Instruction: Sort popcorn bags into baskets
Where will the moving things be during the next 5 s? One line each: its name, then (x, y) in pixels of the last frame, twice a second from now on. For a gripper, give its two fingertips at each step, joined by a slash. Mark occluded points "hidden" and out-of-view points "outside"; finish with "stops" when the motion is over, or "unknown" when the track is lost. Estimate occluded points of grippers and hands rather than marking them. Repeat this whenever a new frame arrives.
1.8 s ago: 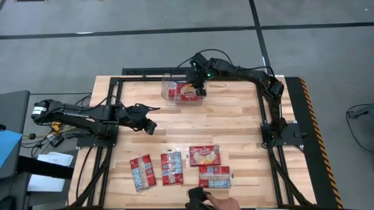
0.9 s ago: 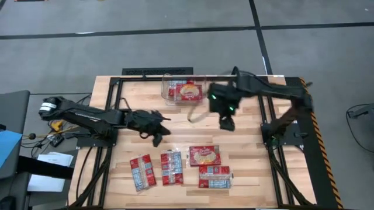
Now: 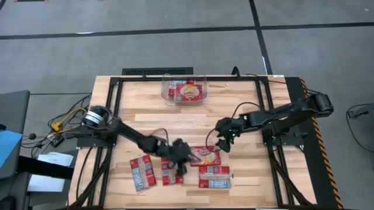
red popcorn bag with logo: (205, 156) (205, 155) (207, 154) (211, 153) (213, 152) (213, 152) (209, 141) (203, 128) (186, 90) (185, 90) (188, 92)
robot's left gripper: (193, 162)/(193, 162) (192, 165)/(192, 165) (193, 163)/(193, 163) (194, 157)/(194, 157) (195, 152)/(195, 152) (196, 150)/(196, 150) (197, 148)/(197, 148) (187, 136)/(187, 136) (167, 113)/(167, 113) (158, 112)/(158, 112) (157, 115)/(158, 117)
robot's right gripper: (216, 145)/(218, 137) (211, 148)/(213, 139) (212, 147)/(213, 139) (217, 151)/(217, 143) (218, 150)/(218, 142) (215, 152)/(215, 146) (214, 148)/(214, 148) (208, 129)/(208, 129) (191, 88)/(191, 87) (189, 84)/(188, 84) (189, 88)/(187, 80)

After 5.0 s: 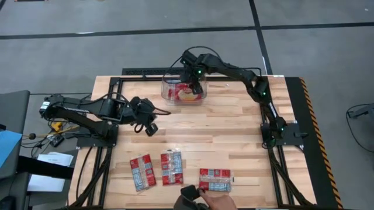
red and blue popcorn bag: (143, 173) (144, 172) (146, 172) (150, 168) (167, 149) (175, 140) (176, 139) (178, 138) stops
red and blue popcorn bag: (172, 168) (172, 168) (172, 168) (175, 165) (191, 153) (198, 149) (199, 148) (201, 148) (204, 147) (207, 147) (207, 147)
robot's left gripper: (157, 115)/(158, 117) (145, 147)/(146, 148) (136, 177)/(136, 177) (148, 178)/(148, 178) (166, 155)/(166, 155) (172, 146)/(172, 146) (174, 146)/(174, 146) (176, 144)/(176, 144) (177, 142)/(177, 142) (181, 145)/(181, 145) (182, 145)/(182, 145)
robot's right gripper: (189, 88)/(187, 80) (191, 94)/(188, 85) (191, 125)/(186, 117) (187, 137)/(184, 129) (176, 131)/(176, 123) (176, 128)/(181, 122) (186, 128)/(192, 122) (182, 132)/(188, 127) (175, 135)/(181, 130) (179, 136)/(182, 133) (183, 135)/(183, 135)

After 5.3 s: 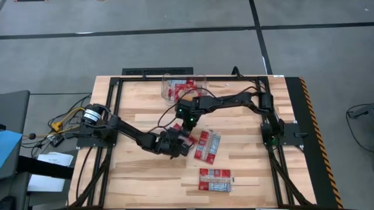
red and blue popcorn bag: (181, 139) (181, 139) (181, 139) (182, 138) (182, 136) (183, 135) (183, 134) (182, 131) (180, 115) (178, 98) (181, 89)
robot's left gripper: (186, 141)/(186, 141) (176, 140)/(176, 140) (174, 143)/(174, 143) (173, 146)/(173, 146) (174, 140)/(174, 140) (175, 137)/(175, 137) (176, 135)/(176, 135) (177, 135)/(177, 135) (180, 133)/(180, 133) (175, 106)/(175, 106) (172, 107)/(172, 107)
robot's right gripper: (183, 131)/(183, 131) (192, 124)/(193, 121) (190, 132)/(193, 127) (191, 131)/(194, 127) (190, 129)/(193, 124) (186, 136)/(190, 130) (185, 135)/(188, 131) (185, 133)/(186, 133) (189, 126)/(189, 126) (183, 94)/(183, 94) (187, 82)/(187, 82)

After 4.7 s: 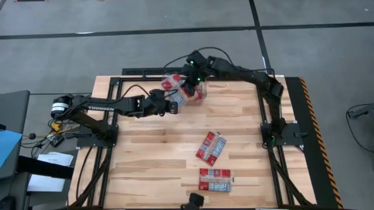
red and blue popcorn bag: (177, 90) (183, 89) (183, 93) stops
red and blue popcorn bag: (211, 148) (211, 148) (211, 148) (211, 148) (211, 148) (211, 149) (211, 150) (213, 150) (214, 151) (200, 138) (183, 89)
robot's left gripper: (175, 103)/(175, 103) (172, 110)/(172, 110) (173, 116)/(173, 116) (183, 127)/(183, 127) (202, 147)/(202, 147) (202, 154)/(202, 154) (198, 154)/(198, 154) (199, 157)/(199, 157) (200, 154)/(200, 154) (186, 144)/(186, 144) (165, 110)/(165, 110)
robot's right gripper: (182, 86)/(182, 86) (188, 82)/(188, 82) (187, 85)/(186, 79) (198, 93)/(198, 86) (224, 120)/(225, 115) (224, 130)/(230, 129) (217, 138)/(223, 135) (215, 143)/(220, 139) (218, 145)/(219, 145) (207, 130)/(207, 130) (192, 83)/(192, 83)

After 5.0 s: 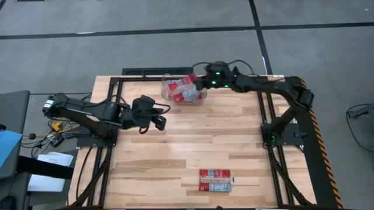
red and blue popcorn bag: (215, 180) (215, 180) (215, 180) (215, 180) (215, 180) (215, 180) (215, 180) (215, 180) (214, 173) (212, 172) (211, 173)
robot's left gripper: (165, 110)/(165, 110) (162, 111)/(162, 111) (163, 111)/(163, 111) (163, 114)/(163, 114) (193, 145)/(193, 145) (208, 175)/(208, 175) (205, 171)/(205, 171) (205, 174)/(205, 174) (201, 162)/(201, 162) stops
robot's right gripper: (192, 83)/(192, 83) (186, 80)/(187, 80) (189, 85)/(191, 84) (198, 85)/(204, 82) (225, 123)/(229, 118) (239, 156)/(243, 153) (234, 169)/(237, 167) (231, 170)/(235, 167) (224, 167)/(230, 162) (222, 170)/(231, 162) (219, 176)/(224, 170)

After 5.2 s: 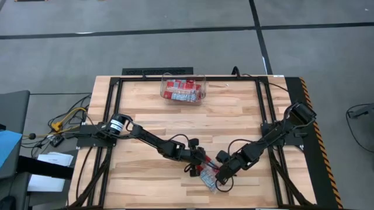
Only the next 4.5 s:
red and blue popcorn bag: (210, 173) (203, 173) (194, 141) (186, 108) (181, 89) stops
robot's left gripper: (201, 159)/(201, 159) (194, 151)/(194, 151) (168, 123)/(168, 123) (155, 110)/(155, 110) (153, 99)/(153, 99) (151, 90)/(152, 92) (137, 90)/(138, 91) (149, 114)/(149, 114) (149, 110)/(149, 110) (150, 111)/(150, 111)
robot's right gripper: (220, 175)/(222, 172) (214, 170)/(214, 170) (194, 134)/(194, 134) (195, 84)/(195, 84) (194, 81)/(194, 81) (192, 79)/(192, 73) (208, 78)/(208, 72) (230, 103)/(228, 98) (240, 107)/(240, 105) (235, 107)/(236, 103)

